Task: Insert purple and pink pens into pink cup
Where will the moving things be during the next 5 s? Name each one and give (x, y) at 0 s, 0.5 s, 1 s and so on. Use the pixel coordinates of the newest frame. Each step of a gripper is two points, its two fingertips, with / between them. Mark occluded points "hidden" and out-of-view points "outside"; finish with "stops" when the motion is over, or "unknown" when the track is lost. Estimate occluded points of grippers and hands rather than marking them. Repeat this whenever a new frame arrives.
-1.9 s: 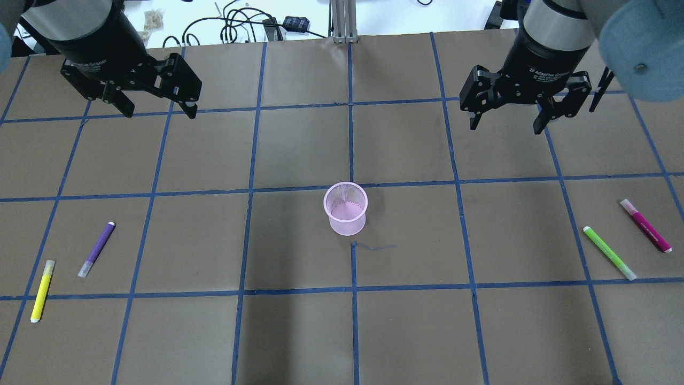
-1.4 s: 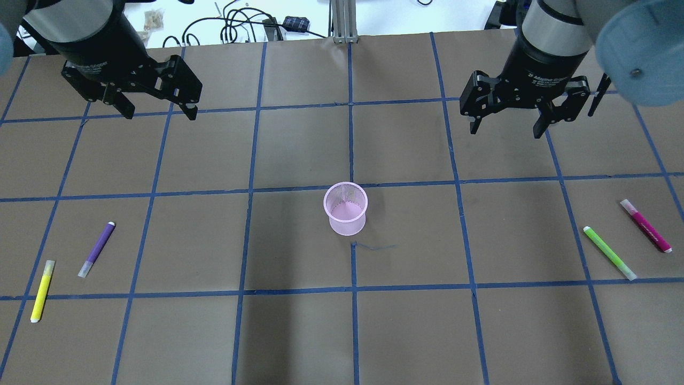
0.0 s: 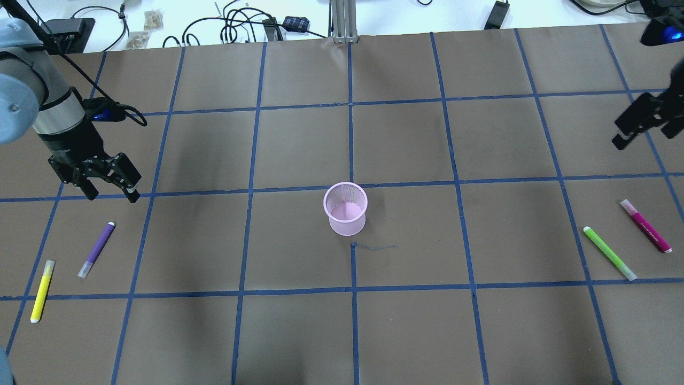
purple pen: (96, 249) (96, 249) (96, 249) (96, 249) (96, 249) (96, 249) (96, 249) (94, 248) (90, 243) (93, 230) (101, 212)
pink pen: (645, 226) (645, 226) (645, 226) (645, 226) (645, 226) (646, 227) (655, 226) (645, 192) (566, 153) (486, 144) (425, 171)
robot's left gripper: (96, 198)/(134, 200) (71, 211)/(109, 219) (86, 209)/(115, 223) (93, 218)/(121, 232) (92, 221)/(120, 234) (95, 228)/(119, 239) (97, 229)/(117, 238) (100, 227)/(112, 233) (102, 225)/(107, 228) (106, 208)/(112, 210) (112, 187)/(118, 189)
robot's right gripper: (619, 145)/(665, 135) (680, 174)/outside (673, 217)/outside (658, 236)/(683, 214) (653, 241)/(673, 223) (656, 240)/(662, 235) (674, 244)/(678, 240) (665, 202)/(670, 198) (595, 151)/(600, 146) (495, 154)/(500, 148) (438, 179)/(442, 171)

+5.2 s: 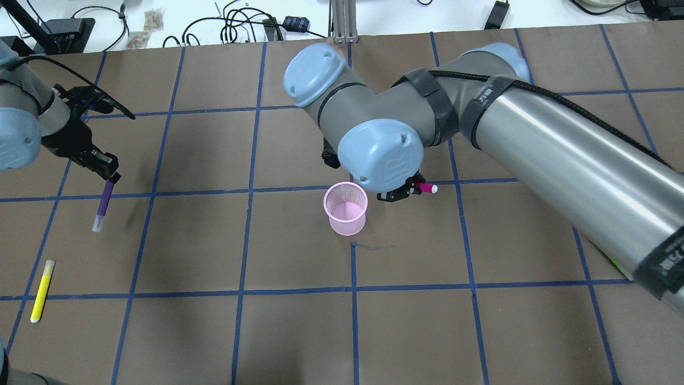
purple pen: (104, 204) (109, 191) (120, 181) (119, 177) (126, 167) (172, 153) (234, 147) (291, 152) (325, 166) (339, 183) (343, 191)
pink pen: (404, 184) (375, 199) (366, 204) (356, 206) (350, 204) stops
robot's left gripper: (112, 179)/(118, 180) (116, 162)/(122, 164) (125, 153)/(131, 155) (123, 147)/(129, 149) (123, 138)/(129, 140) (170, 123)/(176, 125) (235, 109)/(243, 110) (297, 116)/(305, 117) (324, 138)/(332, 139) (339, 156)/(347, 157) (342, 164)/(349, 166)
robot's right gripper: (419, 191)/(422, 183) (390, 206)/(391, 198) (382, 207)/(383, 199) (372, 207)/(373, 195) (370, 210)/(375, 167) (404, 171)/(437, 137) (452, 136)/(503, 124) (478, 118)/(535, 116) (503, 112)/(563, 113) (500, 120)/(561, 122) (496, 124)/(557, 125)

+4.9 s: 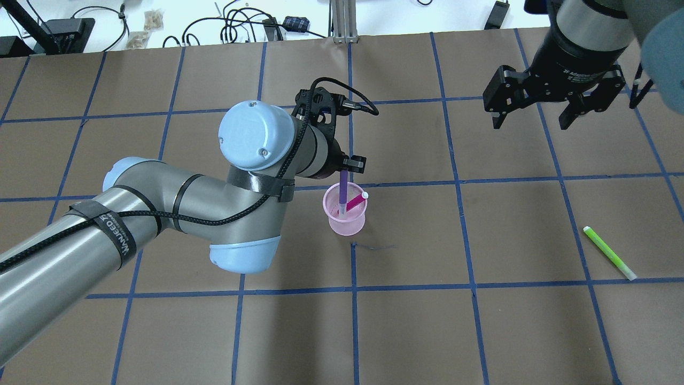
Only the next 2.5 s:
robot's left gripper: (342, 163)/(349, 165) (341, 169)/(350, 170) (317, 150)/(356, 156) (256, 113)/(302, 117) (164, 121)/(218, 126) (139, 124)/(194, 124)
robot's right gripper: (497, 124)/(558, 125) (478, 130)/(539, 128) stops

